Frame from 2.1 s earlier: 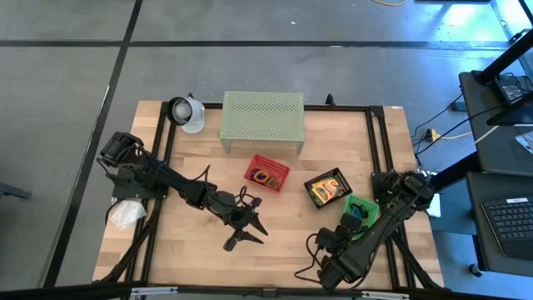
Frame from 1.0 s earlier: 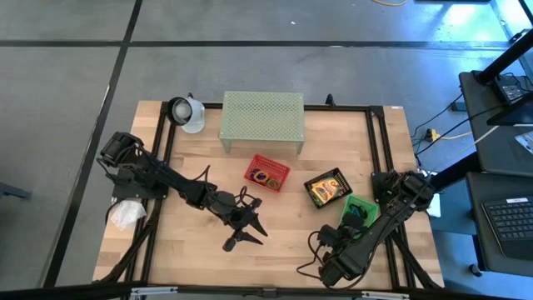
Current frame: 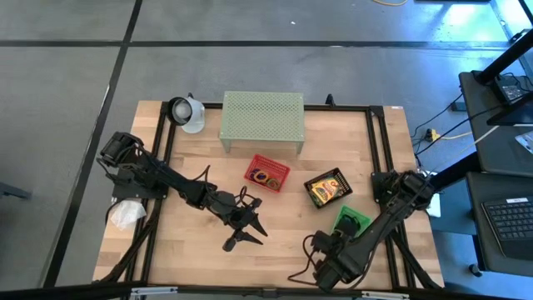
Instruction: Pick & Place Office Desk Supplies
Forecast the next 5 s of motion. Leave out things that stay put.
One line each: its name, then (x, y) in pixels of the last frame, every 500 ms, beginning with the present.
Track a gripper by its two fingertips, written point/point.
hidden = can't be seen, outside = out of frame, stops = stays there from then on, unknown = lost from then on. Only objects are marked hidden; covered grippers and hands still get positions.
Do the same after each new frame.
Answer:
green plastic basket: (348, 227) (346, 230) (344, 232) (341, 234) stops
robot's right gripper: (331, 242)/(331, 242) (323, 247)/(323, 247) (322, 247)/(323, 247) (322, 250)/(323, 248) (320, 251)/(322, 247) (322, 249)/(326, 245) (327, 250)/(328, 248) (328, 252)/(332, 247) (328, 252)/(331, 248) (330, 251)/(332, 249) (335, 246)/(335, 246)

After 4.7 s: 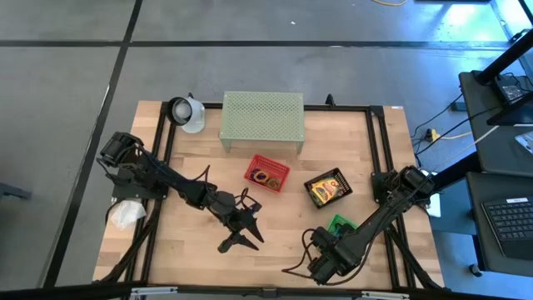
green plastic basket: (339, 235) (338, 236) (337, 236) (340, 236) (340, 236) (341, 235) (341, 236) (341, 236) (341, 236) (341, 229) (318, 191)
robot's left gripper: (263, 243)/(258, 250) (263, 243)/(258, 250) (263, 243)/(258, 250) (259, 245)/(254, 251) (257, 245)/(252, 251) (251, 245)/(246, 251) (246, 243)/(241, 250) (246, 242)/(241, 249) (246, 242)/(241, 249) (245, 242)/(240, 249) (253, 226)/(250, 233)
robot's right gripper: (331, 250)/(331, 250) (339, 243)/(339, 243) (342, 238)/(344, 236) (342, 240)/(350, 234) (328, 261)/(333, 256) (326, 259)/(329, 255) (325, 259)/(328, 255) (325, 261)/(330, 254) (328, 255)/(328, 254) (331, 250)/(331, 250) (312, 217)/(312, 217)

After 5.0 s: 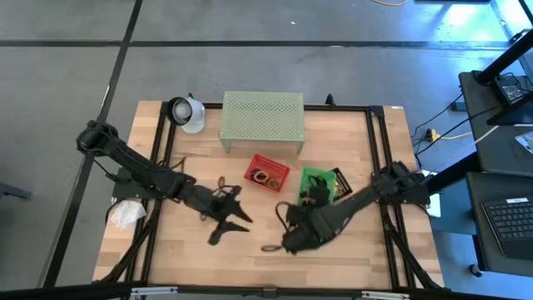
green plastic basket: (316, 188) (297, 150) (292, 130) (288, 114) stops
robot's left gripper: (253, 224)/(250, 232) (239, 206)/(236, 215) (238, 210)/(235, 218) (238, 210)/(235, 218) (238, 210)/(235, 218) (238, 210)/(235, 218) (237, 212)/(235, 220) (237, 213)/(234, 221) stops
robot's right gripper: (310, 214)/(310, 214) (294, 175)/(294, 175) (285, 145)/(285, 145) (287, 133)/(287, 132) (286, 134)/(286, 134) (286, 137)/(286, 135) (283, 135)/(285, 128) (283, 137)/(285, 129) (287, 134)/(291, 126) (287, 163)/(291, 157) (309, 190)/(313, 186)

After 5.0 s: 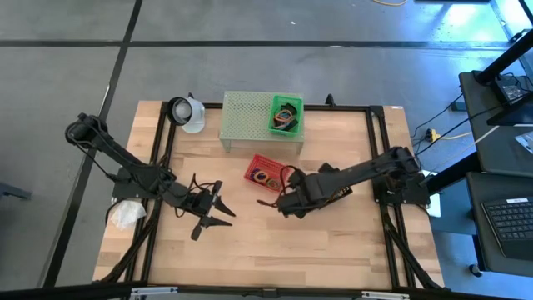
black basket with yellow packet: (328, 187) (328, 187) (328, 187) (328, 187) (325, 185) (326, 187) (328, 188) (316, 168) (293, 143) (275, 136) (268, 148)
robot's left gripper: (235, 217)/(232, 225) (236, 218)/(232, 226) (235, 219)/(232, 227) (235, 219)/(232, 227) (235, 219)/(232, 227) (235, 219)/(232, 227) (235, 218)/(231, 226) (230, 219)/(227, 227) (228, 210)/(225, 218) (227, 204)/(225, 212) (227, 195)/(227, 203)
robot's right gripper: (309, 190)/(313, 186) (315, 203)/(321, 198) (313, 206)/(318, 201) (313, 203)/(318, 199) (313, 200)/(313, 200) (315, 205)/(315, 205) (319, 207)/(319, 207) (309, 196)/(309, 196) (290, 165)/(290, 165) (270, 152)/(270, 152) (265, 165)/(265, 165)

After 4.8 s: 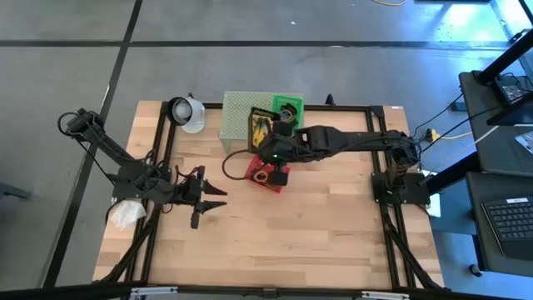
black basket with yellow packet: (264, 131) (274, 175) (284, 218) (272, 226) (265, 223) stops
robot's left gripper: (227, 196)/(227, 204) (227, 195)/(227, 203) (228, 196)/(227, 203) (231, 205)/(230, 212) (233, 211)/(231, 219) (233, 212)/(231, 219) (231, 232)/(227, 239) (248, 254)/(245, 261) (257, 254)/(254, 261) (255, 248)/(252, 257) (257, 244)/(254, 254)
robot's right gripper: (266, 155)/(266, 155) (274, 194)/(274, 194) (285, 239)/(285, 239) (274, 249)/(274, 249) (267, 246)/(267, 246) (263, 248)/(264, 242) (264, 244)/(266, 236) (293, 234)/(295, 228) (303, 236)/(305, 231) stops

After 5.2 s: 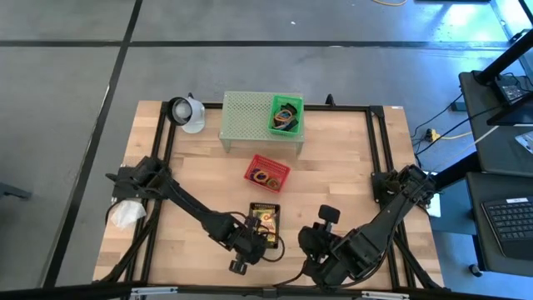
black basket with yellow packet: (264, 225) (260, 220) (256, 214) (251, 201) (243, 156) (244, 133) (247, 119) (252, 115) (259, 116) stops
robot's left gripper: (257, 246)/(254, 255) (258, 245)/(257, 251) (252, 244)/(252, 244) (246, 228)/(246, 228) (243, 181)/(243, 181) (244, 148)/(244, 148) (248, 139)/(248, 140) (250, 135)/(250, 135) (256, 137)/(256, 137) (256, 135)/(256, 136) (255, 130)/(256, 137)

